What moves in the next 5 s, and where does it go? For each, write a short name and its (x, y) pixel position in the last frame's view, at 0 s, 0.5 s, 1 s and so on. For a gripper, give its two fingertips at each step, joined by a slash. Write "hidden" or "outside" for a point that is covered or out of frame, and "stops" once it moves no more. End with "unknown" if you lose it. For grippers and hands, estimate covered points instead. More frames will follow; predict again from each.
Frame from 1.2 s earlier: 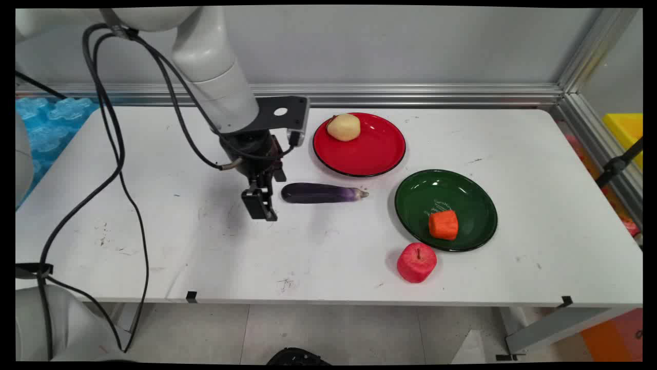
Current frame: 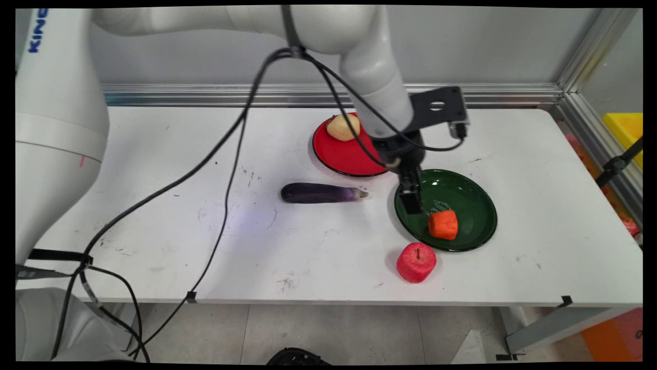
orange carrot piece: (443, 225) (443, 225) (443, 225) (443, 225) (443, 224) (449, 219) (454, 212) (444, 204) (409, 201) (364, 203) (335, 205)
robot gripper: (414, 212)/(410, 176) (431, 224)/(426, 188) (448, 236)/(442, 201) (450, 241)/(445, 207) (448, 238)/(444, 212) (453, 231)/(449, 208) (457, 224)/(453, 200) (447, 217)/(442, 192) (410, 214)/(408, 189) (366, 216)/(366, 191) (336, 219)/(338, 194)

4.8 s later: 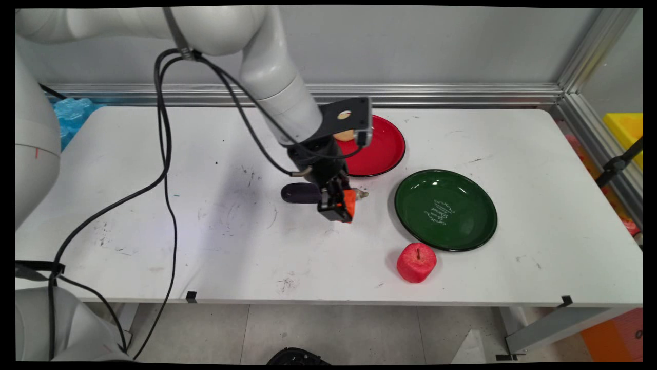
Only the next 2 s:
orange carrot piece: (339, 205) (328, 206) (323, 208) (321, 211) (323, 216)
robot gripper: (340, 219)/(342, 193) (329, 219)/(332, 194) (324, 221)/(327, 196) (323, 224)/(326, 201) (325, 229)/(327, 205)

